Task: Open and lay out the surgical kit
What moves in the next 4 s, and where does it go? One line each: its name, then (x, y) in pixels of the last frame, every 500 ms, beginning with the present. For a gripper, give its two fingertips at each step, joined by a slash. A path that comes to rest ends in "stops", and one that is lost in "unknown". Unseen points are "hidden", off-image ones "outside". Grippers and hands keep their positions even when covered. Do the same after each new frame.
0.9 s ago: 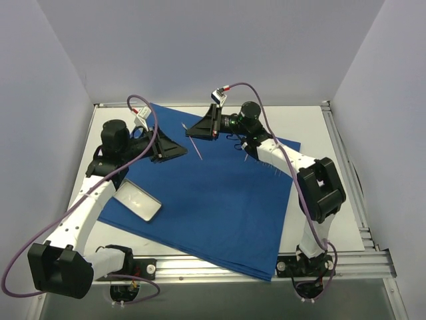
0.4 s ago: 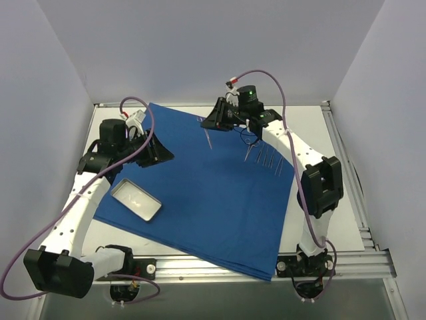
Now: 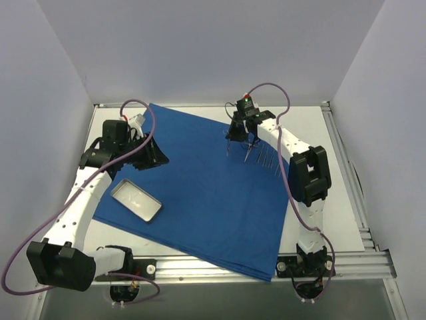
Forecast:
robot's left gripper: (160, 163)/(169, 159) (161, 165)/(170, 161) (163, 167)/(171, 163) (163, 165)/(171, 162) (163, 165)/(172, 162) (163, 166)/(172, 162) (161, 166)/(174, 161) (157, 166)/(172, 157) (162, 177)/(172, 163)
robot's right gripper: (226, 137)/(228, 138) (234, 137)/(236, 138) (234, 143)/(235, 144) (233, 142)/(235, 143) (234, 143)/(235, 143) (233, 142)/(236, 144) (229, 133)/(238, 137) (232, 129)/(253, 134) (235, 161)/(256, 166)

